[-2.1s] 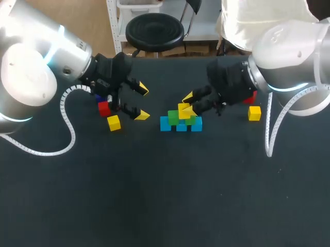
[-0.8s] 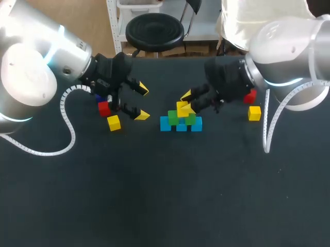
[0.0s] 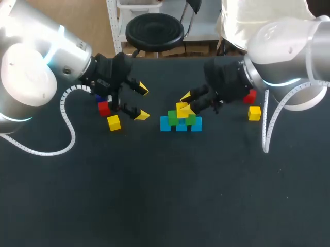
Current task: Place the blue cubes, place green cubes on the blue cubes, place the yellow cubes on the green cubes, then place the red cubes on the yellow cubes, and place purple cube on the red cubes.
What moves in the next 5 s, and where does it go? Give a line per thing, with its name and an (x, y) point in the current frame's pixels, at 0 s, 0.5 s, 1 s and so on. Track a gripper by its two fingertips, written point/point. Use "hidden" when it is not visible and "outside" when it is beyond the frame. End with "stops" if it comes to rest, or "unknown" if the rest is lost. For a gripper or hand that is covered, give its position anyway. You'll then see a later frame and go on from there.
robot's right gripper: (182, 110)/(183, 103) (182, 110)/(182, 102) (182, 114)/(182, 96) (195, 113)/(192, 88) (214, 115)/(209, 89) (223, 116)/(217, 90) (236, 118)/(233, 93) (260, 125)/(257, 99) (260, 125)/(257, 99) (270, 120)/(266, 96) (271, 126)/(266, 103)

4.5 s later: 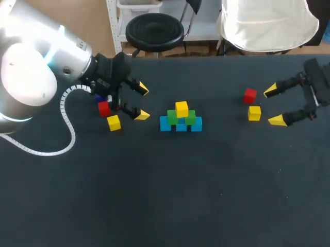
yellow cube: (254, 113) (254, 113) (254, 113) (254, 113) (254, 114) (254, 115) (254, 116) (253, 116) (253, 116) (249, 111) (239, 99)
robot's right gripper: (270, 120)/(266, 96) (271, 126)/(266, 103) (269, 129)/(263, 106) (265, 127)/(259, 106) (263, 126)/(257, 105) (260, 124)/(256, 108) (258, 126)/(253, 106) (258, 125)/(253, 106) (256, 120)/(254, 112) (254, 115)/(251, 107) (241, 99)/(238, 91)

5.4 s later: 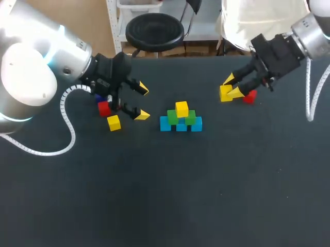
yellow cube: (226, 93) (222, 95) (218, 98) (211, 97) (209, 97) (210, 98) (214, 101) (204, 108) (200, 110) (198, 111) (197, 112)
robot's right gripper: (229, 95)/(226, 87) (233, 96)/(230, 88) (224, 99)/(222, 91) (211, 99)/(208, 91) (211, 99)/(208, 91) (211, 99)/(208, 91) (217, 102)/(216, 95) (205, 110)/(204, 102) (202, 111)/(200, 103) (200, 113)/(198, 106) (199, 114)/(197, 106)

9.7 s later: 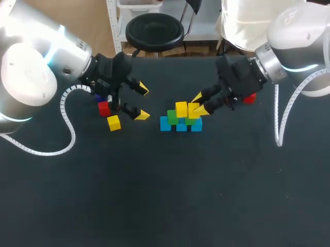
robot's right gripper: (195, 112)/(194, 105) (195, 112)/(194, 105) (195, 111)/(194, 104) (195, 110)/(194, 103) (195, 110)/(193, 103) (195, 110)/(193, 103) (194, 111)/(192, 103) (198, 115)/(193, 95) (213, 114)/(205, 92) (224, 120)/(215, 96) (226, 120)/(217, 95)

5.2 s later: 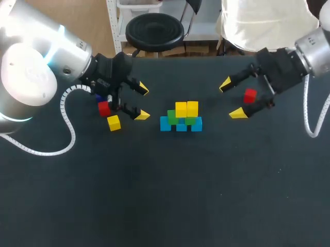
yellow cube: (114, 123) (114, 123) (114, 123) (114, 123) (114, 123) (115, 124) (116, 125) (121, 124) (133, 119) (141, 115) (141, 115)
robot's left gripper: (146, 93)/(147, 116) (133, 89)/(137, 110) (108, 109)/(116, 130) (109, 115)/(116, 135) (111, 114)/(117, 133) (111, 115)/(117, 134) (112, 119)/(117, 131) (118, 123)/(119, 130) (132, 113)/(133, 121) (140, 110)/(140, 118) (140, 109)/(140, 117)

